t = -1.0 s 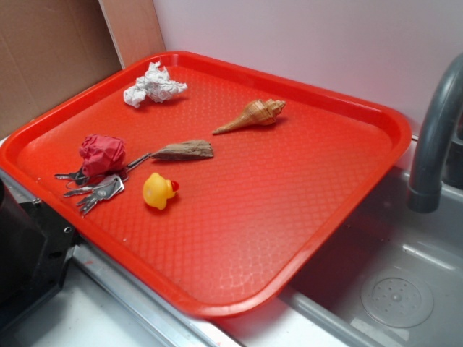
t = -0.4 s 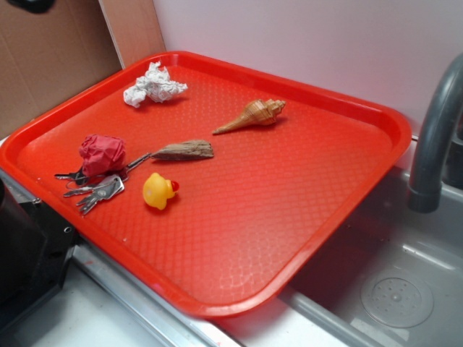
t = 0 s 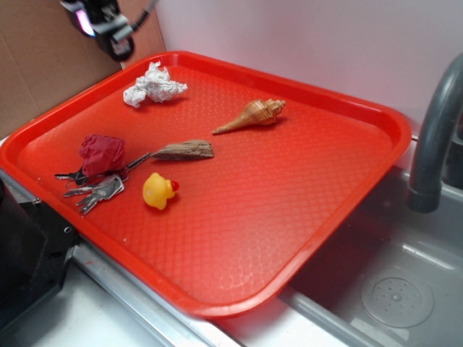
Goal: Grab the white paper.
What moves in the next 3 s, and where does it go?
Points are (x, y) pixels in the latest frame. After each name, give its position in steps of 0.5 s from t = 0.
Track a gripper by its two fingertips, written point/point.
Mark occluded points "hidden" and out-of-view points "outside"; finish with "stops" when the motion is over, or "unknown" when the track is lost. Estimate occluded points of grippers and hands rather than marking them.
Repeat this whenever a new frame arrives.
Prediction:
crumpled white paper: (154, 86) (154, 86) (154, 86) (154, 86) (155, 86) (149, 86) (129, 53)
robot's right gripper: (93, 35)/(121, 53) (117, 42)/(142, 63) (122, 43)/(146, 65) (141, 79)/(159, 101) (150, 88)/(165, 107) (156, 90)/(165, 102) (136, 60)/(145, 66)

